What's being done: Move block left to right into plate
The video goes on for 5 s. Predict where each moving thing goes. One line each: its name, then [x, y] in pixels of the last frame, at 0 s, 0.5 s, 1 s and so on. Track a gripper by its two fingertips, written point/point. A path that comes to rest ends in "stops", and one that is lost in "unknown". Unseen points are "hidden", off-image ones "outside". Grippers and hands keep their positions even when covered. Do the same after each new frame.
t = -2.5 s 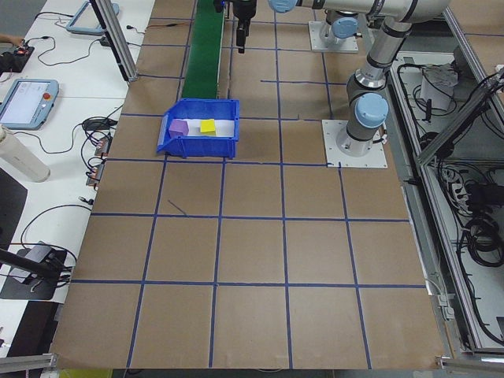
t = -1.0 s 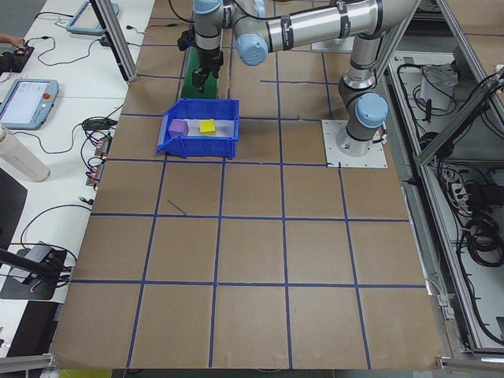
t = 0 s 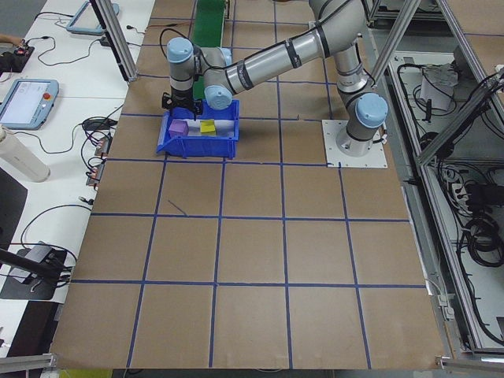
purple block: [179, 129] [178, 130] [177, 130] [176, 131] [177, 131] [178, 124] [178, 117] [185, 104] [192, 90] hidden hidden
robot's left gripper: [172, 114]/[194, 118] [165, 118]/[185, 125] [165, 124]/[184, 130] [169, 129]/[185, 134] [173, 131]/[189, 136] [175, 131]/[186, 134] [172, 113]/[186, 115] [184, 81]/[197, 84] [185, 85]/[203, 89] [188, 79]/[207, 83] [181, 95]/[202, 96]

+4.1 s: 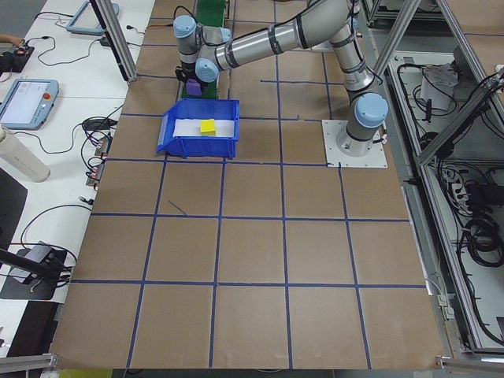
purple block: [194, 87] hidden hidden hidden hidden hidden [199, 58] hidden hidden hidden hidden
yellow block: [208, 128] [208, 128] [208, 128] [208, 128] [210, 129] [211, 131] [211, 129] [205, 116] [198, 103] [195, 94] [198, 90]
robot's left gripper: [186, 85]/[204, 89] [187, 78]/[207, 82] [179, 101]/[201, 102] [183, 123]/[204, 122] [200, 132]/[220, 128] [205, 135]/[224, 130] [208, 135]/[219, 133] [203, 133]/[213, 131] [192, 118]/[204, 116] [188, 77]/[201, 79] [195, 72]/[207, 76]
robot's right gripper: outside outside outside outside outside outside [213, 10]/[217, 3] [204, 27]/[208, 22] [200, 32]/[204, 27] [201, 35]/[206, 30] [205, 40]/[209, 36]

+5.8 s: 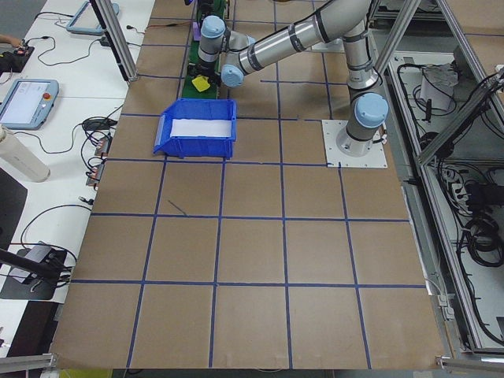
yellow block: [201, 83] [202, 81] [202, 76] [203, 71] [203, 66] [204, 62] [204, 57] [205, 53] [206, 48] [206, 44] [207, 40]
robot's left gripper: [192, 79]/[211, 86] [191, 78]/[210, 85] [195, 69]/[215, 71] [214, 51]/[233, 44] [231, 51]/[238, 36] [238, 51]/[240, 35] [236, 51]/[238, 35] [236, 53]/[236, 37] [236, 56]/[235, 41] [236, 57]/[235, 42] [237, 62]/[236, 47]
robot's right gripper: [203, 32]/[204, 30] [214, 2]/outside outside outside outside outside outside outside outside outside outside

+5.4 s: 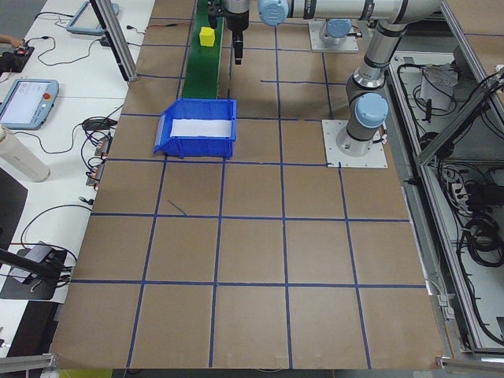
yellow block: [207, 37] [208, 33] [208, 30] [209, 26] hidden hidden hidden hidden hidden hidden hidden
robot's right gripper: [209, 8]/[212, 3] [208, 17]/[210, 12] [207, 23]/[210, 19] [207, 30]/[208, 28] [209, 21]/[210, 18] [222, 1]/outside outside outside outside outside outside

